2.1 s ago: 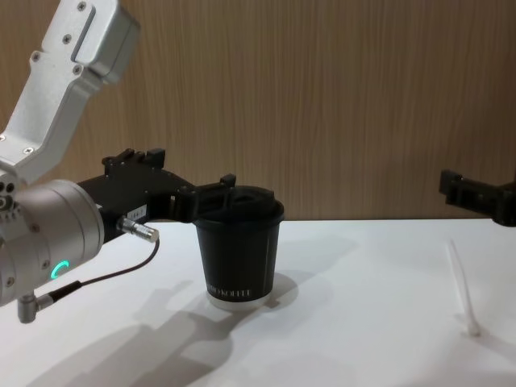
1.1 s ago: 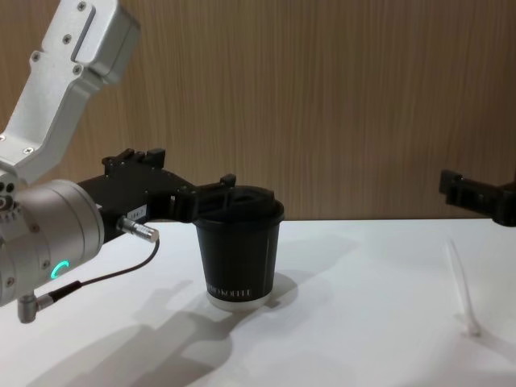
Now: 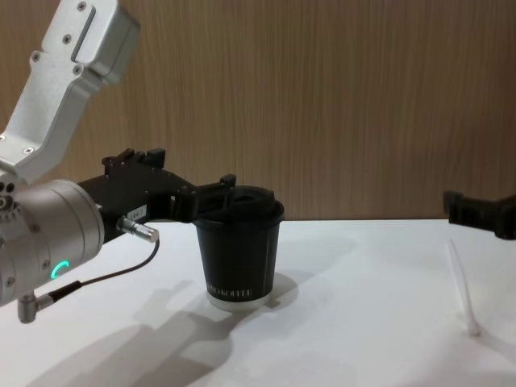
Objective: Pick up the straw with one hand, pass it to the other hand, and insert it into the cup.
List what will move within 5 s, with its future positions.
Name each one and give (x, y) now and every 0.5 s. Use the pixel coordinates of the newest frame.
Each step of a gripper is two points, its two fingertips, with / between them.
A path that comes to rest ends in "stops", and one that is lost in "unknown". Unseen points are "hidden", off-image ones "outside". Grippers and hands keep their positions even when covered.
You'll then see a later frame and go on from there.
white straw: (462, 286) (462, 286) (462, 286) (462, 286) (462, 286) (462, 286) (462, 286) (449, 284) (439, 279) (437, 246) (424, 167)
right gripper: (454, 212)/(447, 202) (454, 244)/(449, 235) (449, 268)/(445, 259) (451, 279)/(447, 271) (454, 285)/(450, 278) (456, 291)/(452, 284) (459, 298)/(454, 290) (466, 302)/(461, 295) (472, 301)/(467, 295) (472, 270)/(468, 263) (462, 197)/(457, 193)

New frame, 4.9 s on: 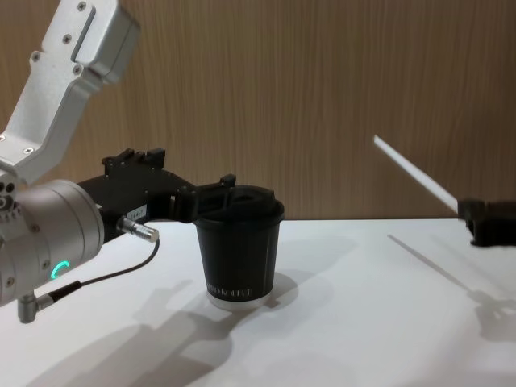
white straw: (429, 184) (402, 99) (374, 44) (356, 17) (344, 2) (340, 0) stops
left gripper: (231, 186)/(160, 159) (231, 186)/(160, 159) (231, 186)/(160, 159) (231, 186)/(160, 159) (237, 157)/(165, 136) (247, 89)/(177, 85) (254, 36)/(185, 46) outside outside outside outside
right gripper: (467, 213)/(462, 208) (443, 135)/(438, 131) (409, 75)/(405, 70) (371, 31)/(369, 27) (357, 13)/(357, 8) (352, 6)/(351, 1) stops

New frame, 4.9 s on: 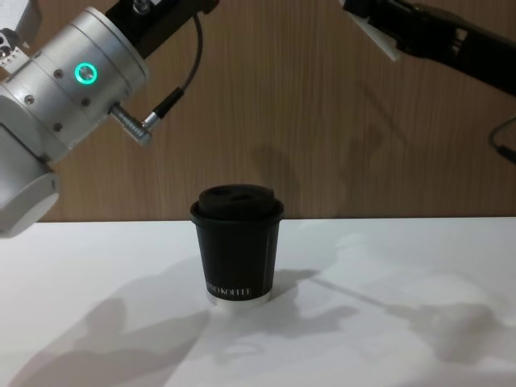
white straw: (339, 0) (339, 0) (339, 0) (339, 0) (335, 0) (320, 2) (298, 6) (265, 18) (225, 37) (220, 49) (214, 60)
right gripper: (350, 3)/(349, 0) (350, 3)/(349, 0) (350, 3)/(349, 0) (350, 3)/(349, 0) (347, 3)/(351, 0) (339, 2)/(355, 0) (328, 0)/(361, 0) (323, 0)/(363, 0) stops

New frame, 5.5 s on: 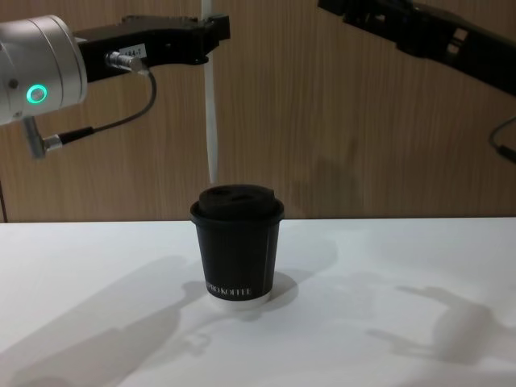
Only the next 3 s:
white straw: (209, 72) (214, 82) (220, 96) (222, 123) (225, 178) stops
left gripper: (225, 27)/(214, 27) (230, 36)/(220, 35) (236, 49)/(226, 48) (242, 66)/(227, 64) (250, 80)/(213, 75) (246, 86)/(193, 81) (244, 90)/(181, 85)
right gripper: (323, 0)/(363, 0) (323, 0)/(363, 0) (323, 0)/(363, 0) (323, 0)/(363, 0) (323, 5)/(362, 5) (318, 31)/(359, 29) (316, 47)/(356, 44)

